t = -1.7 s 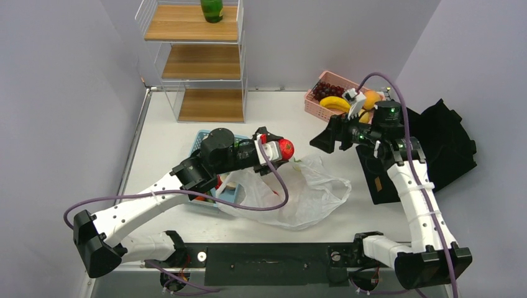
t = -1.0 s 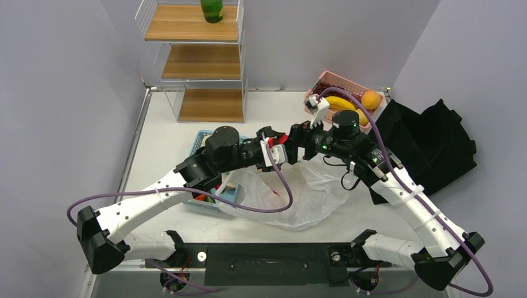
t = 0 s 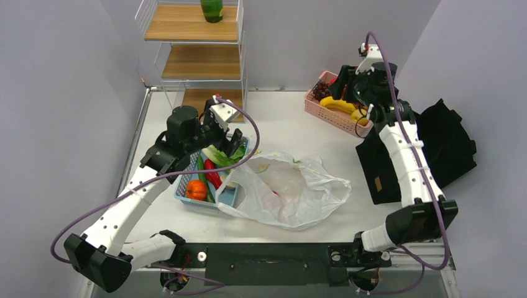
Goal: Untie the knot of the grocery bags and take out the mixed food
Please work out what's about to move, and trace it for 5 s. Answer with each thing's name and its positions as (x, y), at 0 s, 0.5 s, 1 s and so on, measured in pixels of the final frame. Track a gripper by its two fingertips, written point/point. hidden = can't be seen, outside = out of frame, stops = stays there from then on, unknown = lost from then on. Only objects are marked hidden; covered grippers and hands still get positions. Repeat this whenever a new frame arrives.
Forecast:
red apple: (338, 86) (347, 93) (355, 100) stops
red apple: (273, 199) (273, 199) (273, 199) (273, 199) (273, 199) hidden hidden (264, 202) (264, 200) (268, 203) (264, 210)
white plastic bag with lemon print: (284, 191) (284, 191) (284, 191) (284, 191) (284, 191) (284, 190) (283, 194) (273, 205) (276, 203) (276, 201) (269, 209)
robot's left gripper: (229, 120)/(246, 138) (219, 120)/(238, 134) (215, 116)/(238, 130) (215, 119)/(237, 133) (253, 149)/(262, 177) (279, 169)/(282, 195) (267, 185)/(265, 206) (244, 210)/(241, 219) (269, 180)/(269, 204) (267, 187)/(269, 209) (257, 197)/(258, 217)
robot's right gripper: (332, 88)/(346, 88) (343, 86)/(358, 86) (348, 89)/(362, 88) (347, 94)/(364, 92) (338, 93)/(360, 89) (324, 126)/(343, 118) (311, 177)/(326, 168) (314, 179)/(328, 170) (311, 175)/(326, 167) stops

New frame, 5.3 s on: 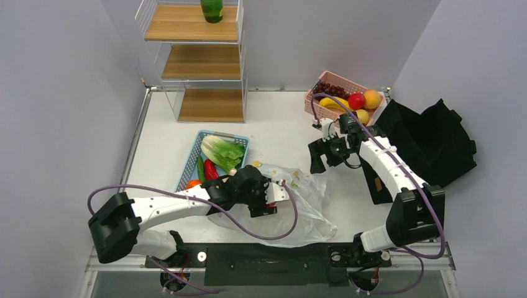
red apple: (268, 203) (272, 203) (270, 206) (264, 205) (277, 175) (282, 149) (288, 136) (329, 101) (349, 87) stops
white plastic bag with lemon print: (278, 205) (282, 196) (284, 191) (281, 198) (279, 200) (277, 202) (276, 202) (271, 201) (270, 201) (271, 213) (271, 226)
robot's left gripper: (267, 187)/(270, 209) (277, 176)/(278, 200) (276, 194)/(270, 216) (268, 198)/(261, 222) (282, 153)/(286, 180) (286, 139)/(292, 166) (280, 130)/(289, 158) (273, 117)/(285, 142) (280, 142)/(285, 163) (280, 172)/(279, 192) (279, 186)/(279, 187)
robot's right gripper: (311, 172)/(326, 163) (316, 142)/(332, 133) (300, 156)/(312, 143) (299, 156)/(311, 144) (289, 153)/(301, 141) (278, 161)/(287, 147) (283, 145)/(291, 137) (328, 95)/(345, 93) (338, 90)/(354, 89) stops

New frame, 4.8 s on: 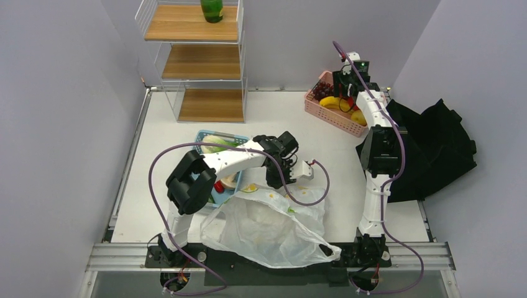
white plastic bag with lemon print: (270, 226) (273, 227) (273, 229) (262, 201) (243, 157) (173, 135) (119, 171) (132, 167) (136, 171) (138, 173) (133, 173)
black fabric tote bag: (416, 152) (416, 152) (416, 152) (416, 152) (416, 152) (416, 152) (416, 152) (414, 152) (407, 156) (367, 166) (327, 172)
robot's left gripper: (278, 185)/(278, 189) (283, 170)/(284, 171) (281, 181)/(285, 201) (276, 197)/(277, 198) (264, 137)/(265, 138) (132, 120)/(134, 121) (92, 164)/(115, 171) (80, 123)/(110, 133) (105, 110)/(134, 120) (122, 100)/(151, 108) (151, 109)/(176, 114)
robot's right gripper: (337, 91)/(353, 88) (334, 90)/(354, 86) (334, 80)/(356, 76) (332, 81)/(354, 77) (346, 75)/(373, 68) (347, 92)/(374, 86) (360, 102)/(390, 96) (401, 116)/(437, 114) (403, 137)/(405, 137) (349, 149)/(350, 149) (289, 167)/(289, 163)

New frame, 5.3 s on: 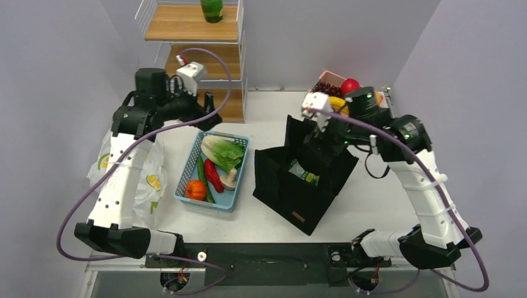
white plastic bag with lemon print: (130, 173) (130, 167) (129, 162) stops
black fabric tote bag: (304, 175) (304, 175) (303, 173) (302, 172) (297, 175) (291, 175) (286, 173) (285, 171) (287, 172) (295, 168) (297, 167)
green and yellow snack packet: (302, 175) (302, 175) (302, 174) (297, 167) (287, 166) (284, 170) (287, 172) (283, 172) (284, 170) (286, 169) (289, 171)
robot's left gripper: (203, 109)/(221, 119) (261, 94)/(274, 112) (248, 94)/(263, 111) (247, 96)/(257, 125) (279, 124)/(291, 153) (271, 127)/(278, 138) (267, 132)/(268, 134) (264, 130)/(266, 130) (264, 134)/(266, 135) (261, 136)/(262, 137) (265, 139)/(266, 140)
robot's right gripper: (306, 155)/(316, 133) (333, 152)/(351, 138) (333, 134)/(335, 132) (309, 122)/(310, 120) (299, 129)/(300, 127) (302, 135)/(303, 133) (313, 125)/(324, 112) (292, 148)/(299, 130) (298, 178)/(298, 163) (315, 180)/(317, 163) (300, 177)/(306, 157)

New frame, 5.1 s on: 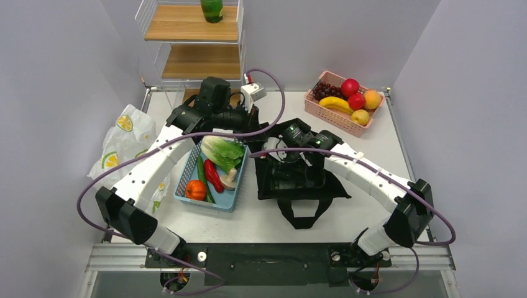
green and yellow snack packet: (290, 171) (288, 171) (288, 171) (287, 166) (291, 152) (293, 136) (287, 133) (277, 145) (272, 124) (267, 116) (264, 124)
robot's left gripper: (266, 138)/(267, 139) (268, 138)/(268, 139) (268, 139)/(269, 140) (269, 139)/(270, 140) (260, 121)/(270, 132) (248, 100)/(257, 123) (262, 115)/(259, 142) (280, 142)/(275, 152) (254, 116)/(256, 120) (259, 109)/(261, 112) (261, 125)/(261, 132)
robot's right gripper: (297, 177)/(302, 156) (293, 180)/(296, 161) (297, 173)/(297, 172) (297, 164)/(298, 163) (303, 154)/(304, 152) (307, 137)/(308, 136) (300, 136)/(301, 134) (291, 147)/(292, 145) (303, 125)/(322, 101) (279, 139)/(294, 110) (273, 131)/(276, 126)

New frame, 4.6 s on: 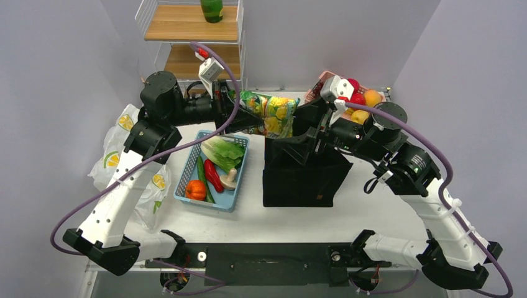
green and yellow snack packet: (266, 114) (263, 127) (265, 100) (262, 105) (255, 108) (226, 105) (181, 92) (188, 73) (196, 63) stops
robot's left gripper: (262, 117)/(263, 120) (247, 110)/(251, 128) (199, 101)/(217, 131) (238, 111)/(244, 134) (250, 117)/(251, 121) (222, 115)/(223, 117) (175, 97)/(176, 99) (183, 73)/(184, 75) (191, 61)/(193, 64) (187, 58)/(193, 71) (191, 71)/(195, 80)
robot's right gripper: (274, 140)/(289, 111) (273, 131)/(275, 128) (278, 104)/(279, 103) (273, 109)/(274, 108) (270, 114)/(271, 113) (284, 92)/(291, 94) (290, 88)/(297, 90) (295, 89)/(301, 90) (299, 95)/(303, 96) stops

